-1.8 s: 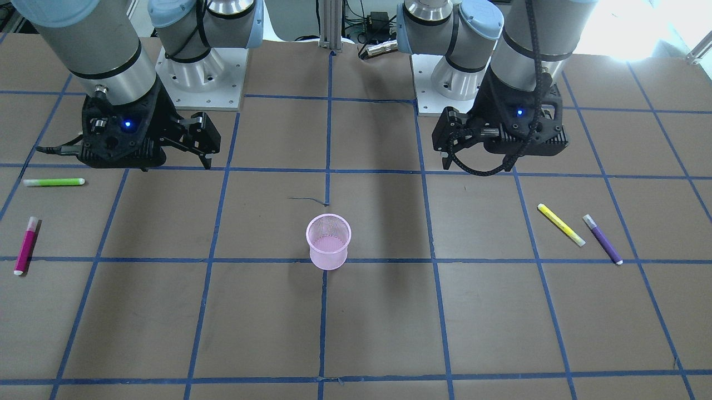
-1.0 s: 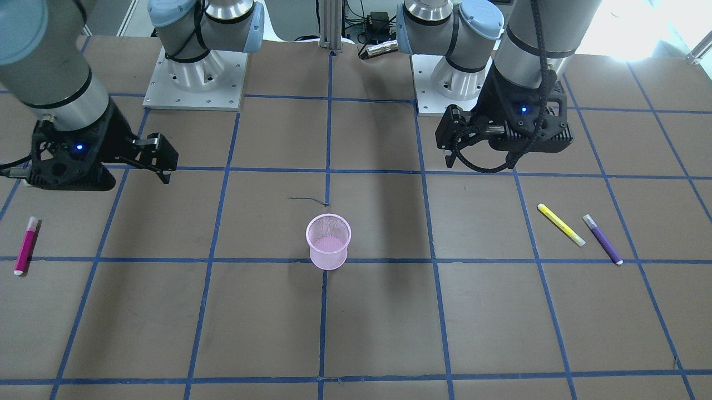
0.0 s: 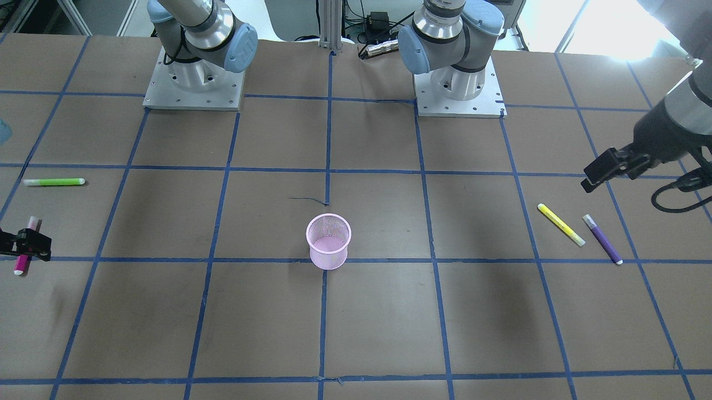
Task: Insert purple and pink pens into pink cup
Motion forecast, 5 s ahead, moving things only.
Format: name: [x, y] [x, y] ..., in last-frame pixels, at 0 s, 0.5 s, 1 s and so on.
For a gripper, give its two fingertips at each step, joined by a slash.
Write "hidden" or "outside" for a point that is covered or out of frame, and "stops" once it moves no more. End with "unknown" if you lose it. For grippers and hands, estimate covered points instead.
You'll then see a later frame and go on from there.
pink pen: [26, 246] [26, 246] [26, 246] [26, 246] [26, 246] [19, 245] [50, 237] [137, 217] [224, 198] [275, 200] [321, 205]
purple pen: [603, 239] [603, 239] [603, 239] [603, 239] [603, 239] [607, 239] [603, 230] [587, 208] [571, 187] [544, 175] [515, 164]
robot's left gripper: [625, 178]/[584, 190] [649, 219]/[613, 232] [637, 244]/[604, 256] [627, 250]/[597, 261] [619, 253]/[599, 261] [609, 257]/[607, 259] [626, 255]/[623, 256] [622, 244]/[619, 245] [588, 213]/[583, 214] [530, 190]/[525, 190] [519, 186]/[514, 186]
robot's right gripper: [48, 256]/outside [44, 259]/outside [43, 258]/[3, 263] [41, 260]/[11, 263] [35, 263]/[21, 264] [20, 265]/[11, 266] [28, 261]/[18, 263] [112, 237]/[102, 240] [229, 213]/[220, 217] [304, 194]/[295, 198] [332, 217]/[323, 221]

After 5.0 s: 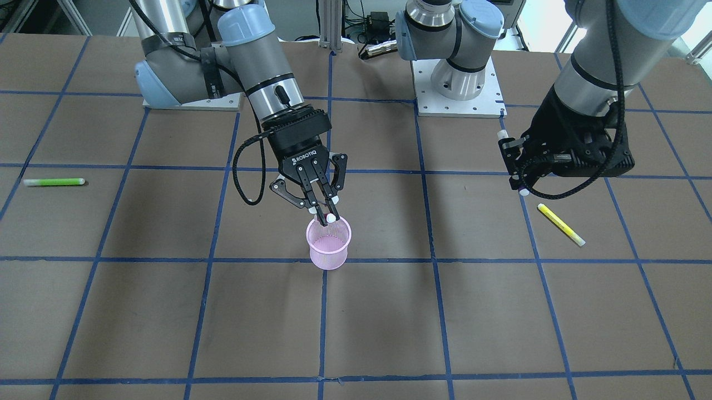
pink pen: [324, 206] [330, 219] [331, 227] [332, 234] stops
purple pen: [513, 163] [511, 163] [479, 173] [442, 184] [407, 196] [372, 209] [341, 221] [334, 226] [328, 232] [328, 237] [330, 241]
robot's left gripper: [519, 186]/[514, 187] [517, 187]/[512, 187] [516, 186]/[511, 187] [470, 198]/[465, 199] [406, 213]/[401, 214] [365, 223]/[360, 223] [344, 237]/[339, 238] [334, 252]/[330, 253] [331, 251]/[327, 252] [332, 243]/[326, 244] [352, 229]/[308, 239]
robot's right gripper: [333, 218]/[324, 222] [341, 231]/[332, 235] [341, 235]/[330, 240] [346, 232]/[302, 251] [295, 240]/[244, 258] [241, 221]/[186, 234] [216, 193]/[158, 203] [213, 178]/[157, 182] [211, 168]/[156, 168] stops

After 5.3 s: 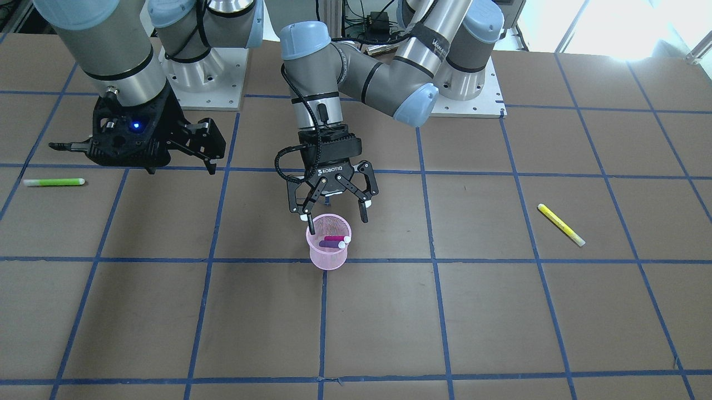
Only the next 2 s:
robot's left gripper: [362, 223]/[314, 234] [412, 199]/[360, 210] [483, 170]/[429, 171] [499, 154]/[446, 150] [499, 155]/[447, 152]
robot's right gripper: [212, 169]/[158, 169] [210, 165]/[155, 164] [207, 158]/[149, 156] stops

